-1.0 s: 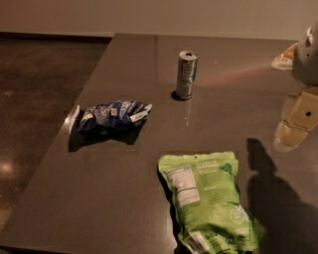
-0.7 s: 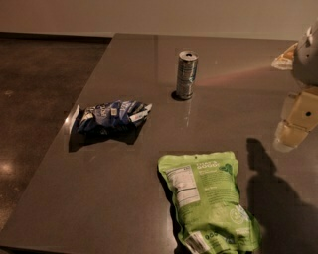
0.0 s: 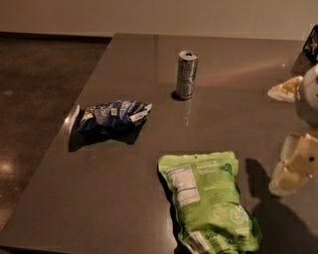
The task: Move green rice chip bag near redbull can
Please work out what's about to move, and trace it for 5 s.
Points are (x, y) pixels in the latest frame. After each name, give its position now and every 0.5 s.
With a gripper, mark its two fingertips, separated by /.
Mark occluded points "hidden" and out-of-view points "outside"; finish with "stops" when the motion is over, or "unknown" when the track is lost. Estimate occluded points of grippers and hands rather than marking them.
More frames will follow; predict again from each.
green rice chip bag: (209, 204) (209, 204) (209, 204) (209, 204) (209, 204) (204, 187) (205, 168) (210, 148) (215, 129) (208, 117) (210, 112)
robot gripper: (269, 93)/(275, 190) (258, 125)/(260, 238) (253, 143)/(247, 252) (249, 156)/(234, 252) (249, 159)/(225, 252) (240, 174)/(224, 235) (237, 164)/(224, 208) (236, 142)/(225, 176) (235, 120)/(225, 144) (228, 107)/(218, 129) (229, 102)/(219, 123)

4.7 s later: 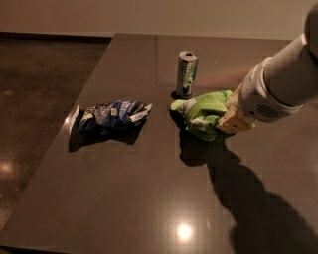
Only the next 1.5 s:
green rice chip bag: (208, 114) (211, 110) (213, 109) (213, 108)
robot gripper: (227, 104)/(217, 126) (230, 100)/(220, 121) (231, 98)/(222, 119) (231, 98)/(222, 118)

